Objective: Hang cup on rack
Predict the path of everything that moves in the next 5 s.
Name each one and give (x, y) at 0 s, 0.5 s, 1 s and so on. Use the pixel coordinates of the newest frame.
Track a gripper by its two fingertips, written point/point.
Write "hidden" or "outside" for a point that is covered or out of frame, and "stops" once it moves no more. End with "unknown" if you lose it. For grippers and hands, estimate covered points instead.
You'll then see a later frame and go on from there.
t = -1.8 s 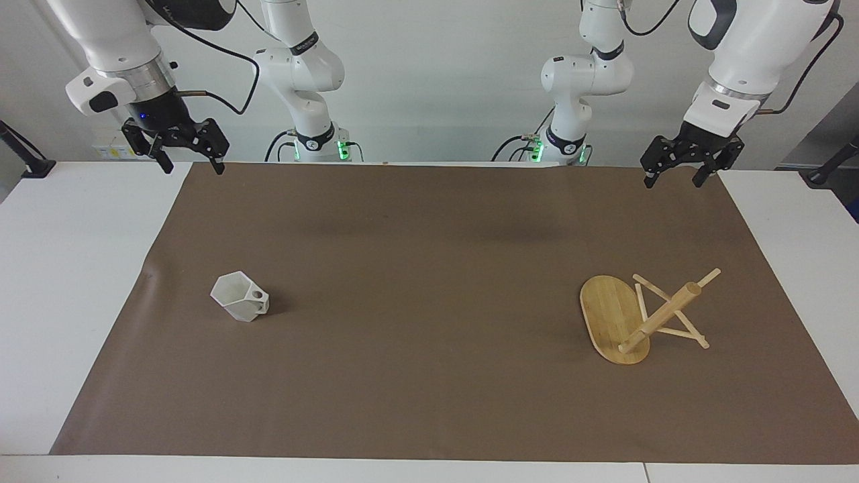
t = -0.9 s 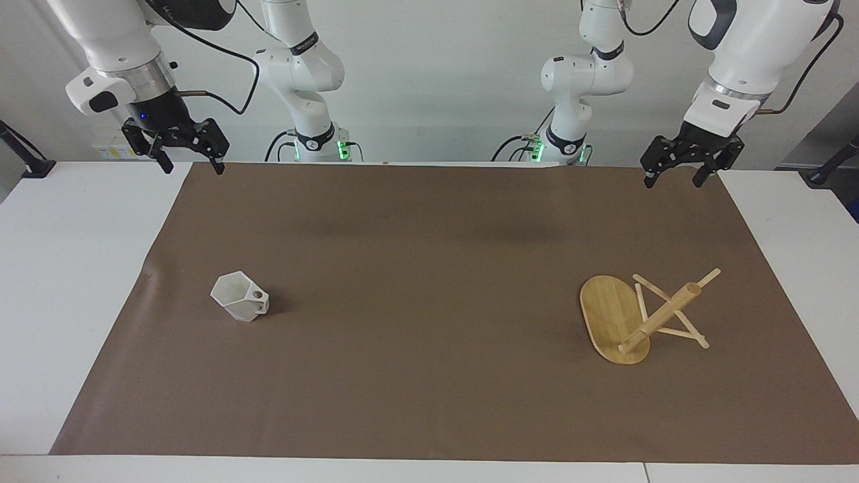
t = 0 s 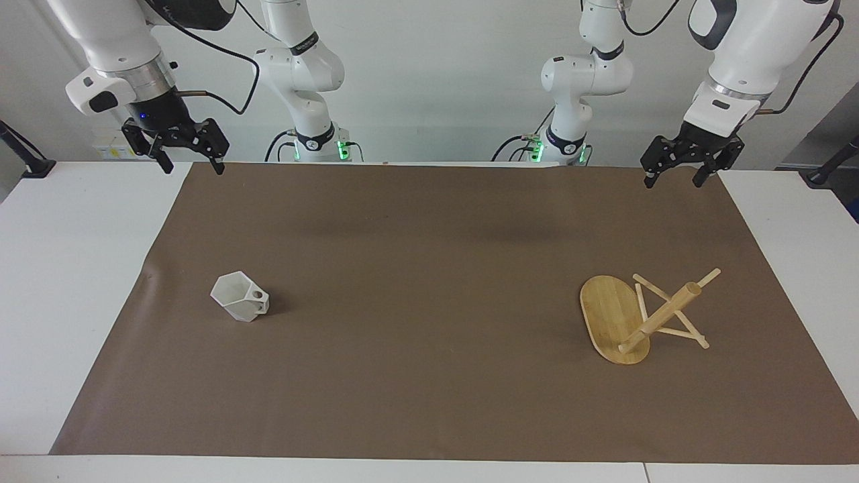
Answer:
robot's right gripper: (171, 170)/(219, 171) (172, 171)/(220, 172) (177, 189)/(224, 190) (184, 212)/(229, 213) (188, 240)/(232, 242) (188, 266)/(231, 268) (191, 281)/(231, 283) (190, 287)/(230, 290) (192, 289)/(231, 292) (194, 288)/(232, 292) (202, 292)/(227, 294)

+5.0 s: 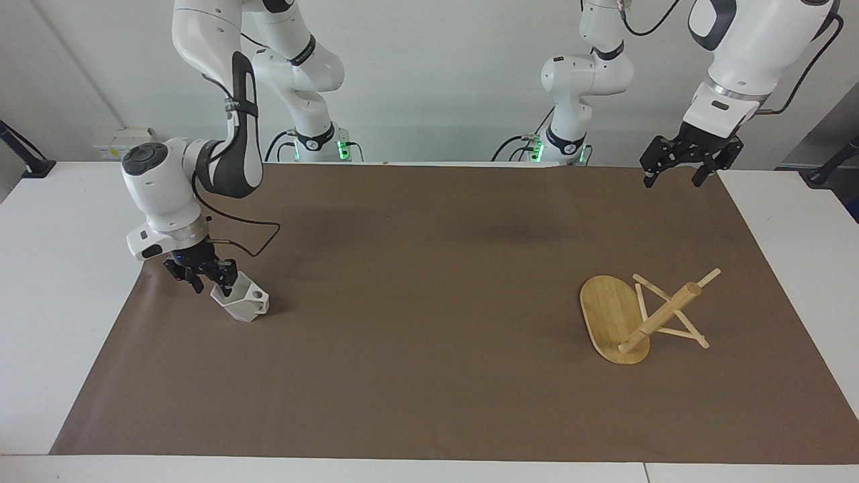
white faceted cup: (240, 297) (238, 296) (236, 295) (236, 295) (232, 292) (226, 286) (222, 275) (220, 256) (223, 233) (251, 207) (293, 192)
robot's left gripper: (650, 184)/(695, 182) (650, 184)/(696, 182) (650, 184)/(695, 182) (646, 184)/(689, 178) (635, 176)/(673, 166) (612, 172)/(638, 153) (598, 169)/(612, 144) (596, 167)/(597, 138) (591, 176)/(580, 145) (589, 175)/(574, 143) (581, 181)/(565, 146)
robot's right gripper: (201, 291)/(228, 294) (210, 293)/(220, 295) (215, 294)/(216, 294) (215, 293)/(217, 293) (209, 289)/(211, 289) (203, 283)/(205, 283) (197, 274)/(199, 274) (195, 254)/(196, 254) (198, 230)/(200, 230) (222, 205)/(224, 205) (267, 192)/(268, 192)

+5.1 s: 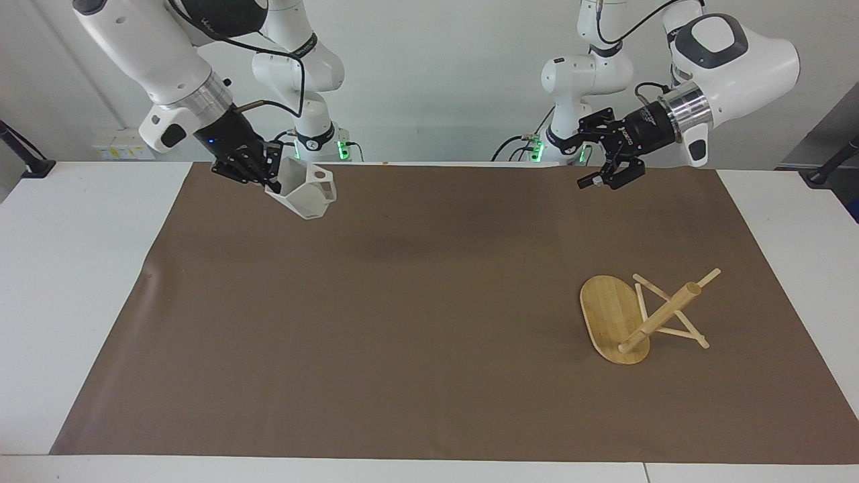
white faceted cup: (302, 189) (371, 173) (424, 159) (475, 151) (494, 146) stops
robot's left gripper: (579, 184)/(562, 149) (554, 197)/(536, 161) (537, 205)/(521, 168) (512, 203)/(499, 165) (515, 198)/(503, 159) (524, 191)/(517, 154) (528, 186)/(523, 150) (526, 180)/(520, 141) (519, 184)/(511, 145) (509, 184)/(501, 145) (506, 177)/(500, 147)
robot's right gripper: (279, 190)/(281, 190) (344, 177)/(346, 176) (399, 163)/(400, 163) (449, 159)/(451, 158) (467, 152)/(469, 151) stops

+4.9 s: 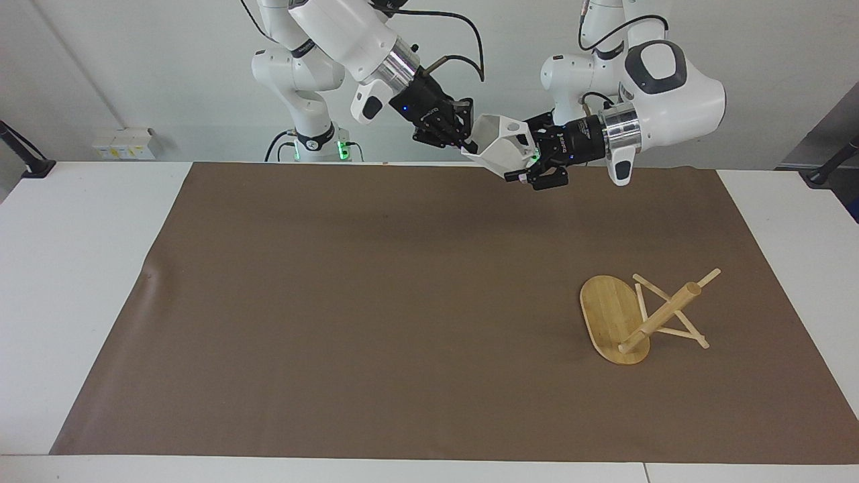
white faceted cup: (499, 146) (502, 145) (502, 149) (506, 165) (532, 198) (558, 228) (577, 246) (592, 264) (604, 275) (613, 282) (617, 286)
robot's left gripper: (505, 177)/(500, 148) (507, 176)/(501, 147) (507, 177)/(501, 148) (517, 191)/(511, 162) (549, 212)/(536, 184) (576, 237)/(554, 211) (594, 250)/(567, 229) (607, 265)/(578, 246) (618, 277)/(588, 260) (622, 282)/(592, 267) (625, 284)/(595, 270)
robot's right gripper: (473, 153)/(475, 152) (472, 154)/(477, 152) (455, 157)/(488, 143) (451, 156)/(489, 140) (446, 161)/(485, 142) (415, 180)/(455, 162) (376, 198)/(415, 184) (323, 216)/(366, 208) (263, 228)/(310, 218) (209, 231)/(257, 219) (170, 222)/(220, 215)

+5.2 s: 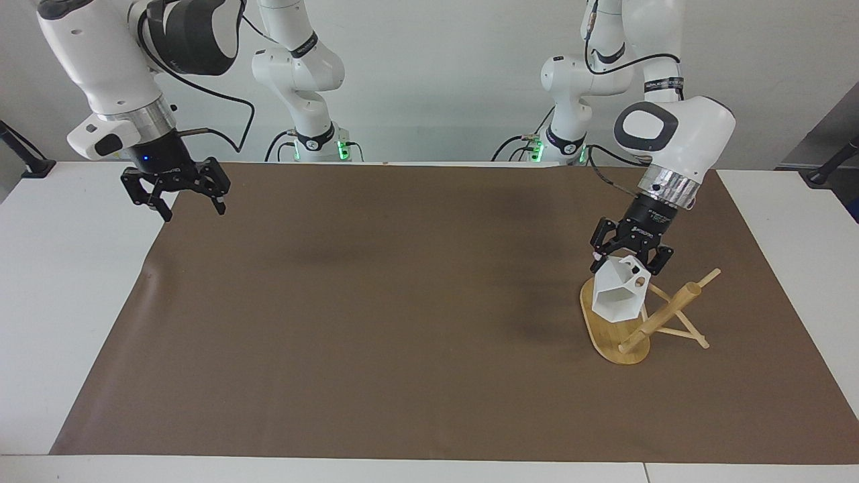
white faceted cup: (620, 288) (628, 294) (635, 300) (640, 312) stops
robot's left gripper: (627, 286)/(596, 273) (632, 290)/(602, 279) (636, 293)/(607, 283) (653, 292)/(615, 279) (669, 271)/(628, 254) (692, 245)/(646, 224) (691, 239)/(653, 210) (675, 230)/(661, 201) (653, 211)/(670, 192) (648, 194)/(683, 187) (636, 184)/(677, 186)
robot's right gripper: (171, 218)/(221, 212) (168, 204)/(217, 203) (171, 198)/(218, 200) stops

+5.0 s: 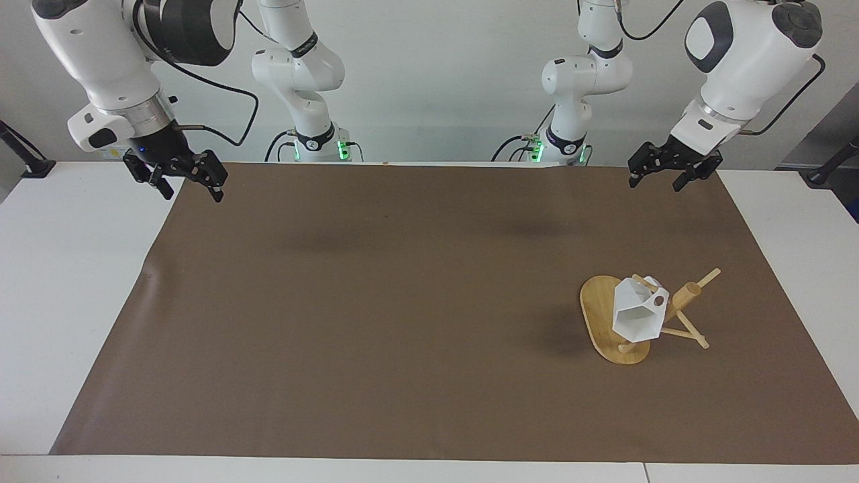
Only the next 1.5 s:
robot's left gripper: (634, 183)/(675, 186) (606, 172)/(648, 175) (620, 166)/(663, 168) (653, 160)/(700, 161)

